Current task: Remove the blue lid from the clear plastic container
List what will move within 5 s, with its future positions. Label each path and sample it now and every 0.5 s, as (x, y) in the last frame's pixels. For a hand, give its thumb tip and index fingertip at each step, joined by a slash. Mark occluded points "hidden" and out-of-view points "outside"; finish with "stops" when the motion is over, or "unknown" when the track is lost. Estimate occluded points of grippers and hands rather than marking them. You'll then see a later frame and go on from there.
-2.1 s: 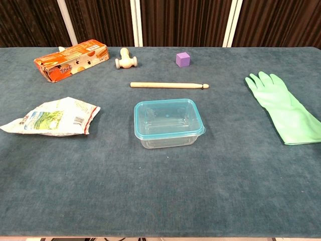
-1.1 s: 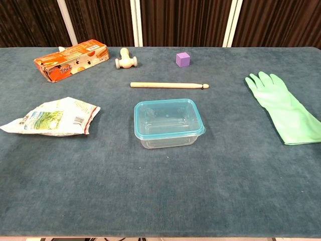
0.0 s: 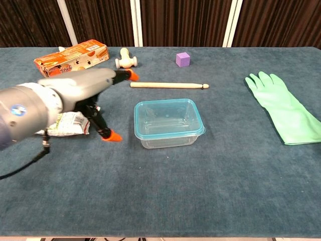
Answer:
clear plastic container: (169, 125) (169, 125) (171, 119) (176, 115) (182, 114) (185, 111) (187, 106) (184, 103) (186, 103) (193, 103) (197, 108)
blue plastic lid: (169, 119) (169, 119) (171, 113) (176, 108) (182, 107) (185, 105) (187, 99) (184, 97) (186, 98) (193, 97) (198, 101)
left robot hand: (121, 139)/(138, 78) (145, 143)/(155, 87) (156, 136)/(160, 84) (165, 132)/(169, 82) (175, 132)/(178, 85) (178, 129)/(178, 85) (178, 122)/(180, 80) (169, 118)/(182, 77) (167, 116)/(188, 76) (175, 116)/(197, 76) (179, 121)/(202, 81)
right robot hand: outside outside outside outside outside outside outside outside outside (320, 146)/(310, 73) (280, 151)/(272, 80)

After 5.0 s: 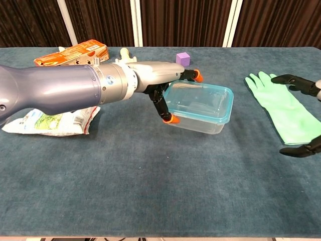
clear plastic container: (197, 108) (203, 114) (203, 116) (201, 122) (204, 127) (204, 128) (204, 128) (204, 128) (205, 128) (206, 130) (207, 131)
blue plastic lid: (198, 101) (203, 108) (204, 110) (202, 116) (204, 120) (205, 122) (205, 121) (205, 120) (205, 117) stops
left robot hand: (179, 121)/(202, 81) (184, 128)/(208, 87) (184, 130)/(208, 89) (183, 136)/(205, 96) (186, 141)/(207, 100) (186, 141)/(208, 101) (187, 142)/(208, 102) (187, 142)/(208, 102) (186, 142)/(208, 102) (187, 143)/(209, 106) (189, 142)/(212, 105)
right robot hand: (280, 151)/(272, 80) (263, 144)/(258, 73) (241, 146)/(238, 76) (233, 146)/(230, 78) (229, 147)/(228, 80) (225, 147)/(225, 81) (224, 144)/(226, 79) (225, 139)/(228, 74) (225, 134)/(230, 69) (224, 128)/(231, 63) (221, 134)/(224, 75)

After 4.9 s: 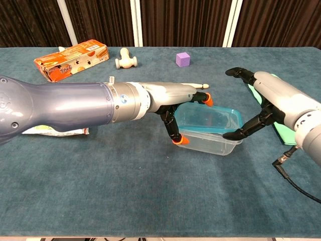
clear plastic container: (207, 131) (207, 131) (208, 129) (213, 126) (216, 125) (210, 134) (195, 153) (187, 160) stops
blue plastic lid: (208, 118) (207, 115) (208, 114) (214, 105) (218, 105) (221, 107) (225, 108) (231, 99) (267, 78) (309, 96) (319, 132)
left robot hand: (188, 142)/(212, 105) (192, 141)/(216, 105) (193, 141)/(216, 105) (194, 134)/(217, 97) (198, 128)/(221, 83) (198, 109)/(222, 61) (195, 98)/(219, 46) (184, 94)/(208, 42) (150, 71)/(170, 18) (98, 56)/(114, 3) (58, 60)/(76, 0)
right robot hand: (223, 136)/(226, 73) (215, 127)/(215, 86) (214, 126)/(219, 101) (224, 110)/(225, 103) (226, 107)/(227, 101) (227, 103)/(228, 98) (227, 97)/(229, 94) (234, 88)/(235, 84) (271, 67)/(273, 61) (313, 83)/(312, 71) outside

